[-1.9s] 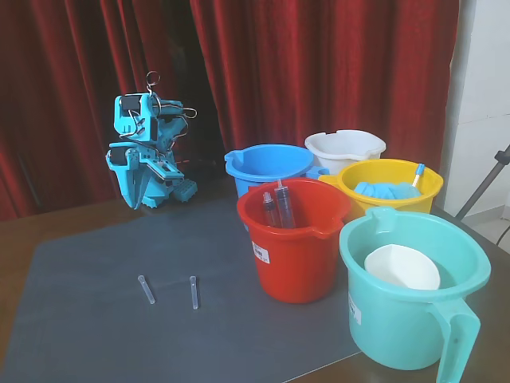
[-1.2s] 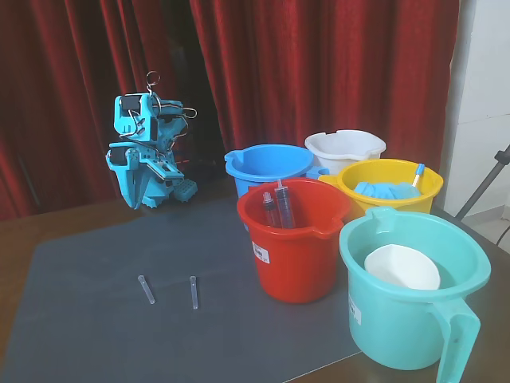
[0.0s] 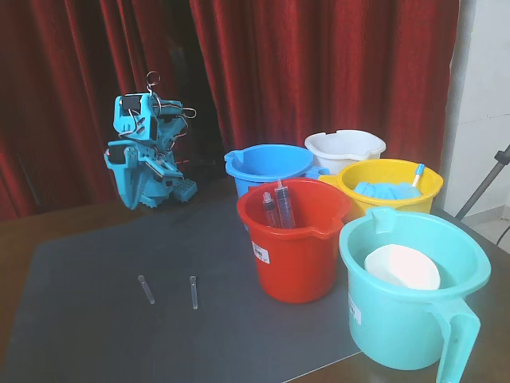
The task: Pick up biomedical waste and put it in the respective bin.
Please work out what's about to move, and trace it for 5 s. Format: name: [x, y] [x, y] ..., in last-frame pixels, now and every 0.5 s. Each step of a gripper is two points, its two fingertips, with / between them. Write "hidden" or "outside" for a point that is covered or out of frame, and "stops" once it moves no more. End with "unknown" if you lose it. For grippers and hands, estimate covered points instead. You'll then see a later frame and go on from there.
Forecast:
clear plastic needle cap: [147, 290] [147, 290] [147, 290] [147, 290] [147, 290] [147, 290] [147, 290] [147, 290] [147, 290] [148, 289] [146, 279]
gripper: [131, 210]/[131, 210] [121, 191]/[121, 191] [118, 242]/[118, 242] [160, 266]/[130, 278] [166, 268]/[135, 281] [150, 272]/[120, 287] [148, 273]/[119, 288] [152, 279]/[125, 296] [154, 286]/[127, 303] [154, 287]/[151, 288] [147, 286]/[145, 287]

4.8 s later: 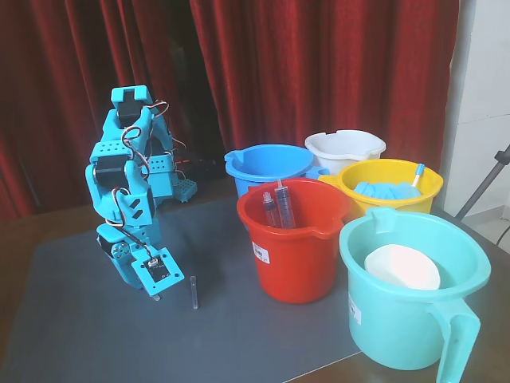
clear plastic needle cap: [148, 288] [143, 266] [138, 243] [202, 180] [273, 109] [303, 71] [331, 92] [343, 127] [345, 128] hidden hidden
gripper: [154, 287]/[151, 288] [144, 276]/[142, 277] [129, 254]/[126, 255] [213, 201]/[210, 202] [276, 110]/[274, 111] [313, 71]/[312, 72] [334, 100]/[333, 101] [342, 137]/[341, 138] [346, 131]/[344, 132] [351, 126]/[343, 137] [174, 77]/[174, 77]

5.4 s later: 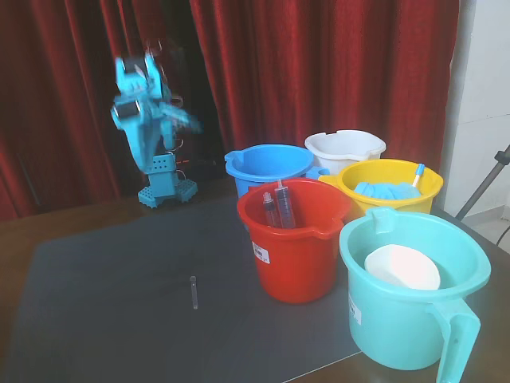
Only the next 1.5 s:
gripper: [148, 172]/[148, 172] [159, 206]/[159, 206] stops

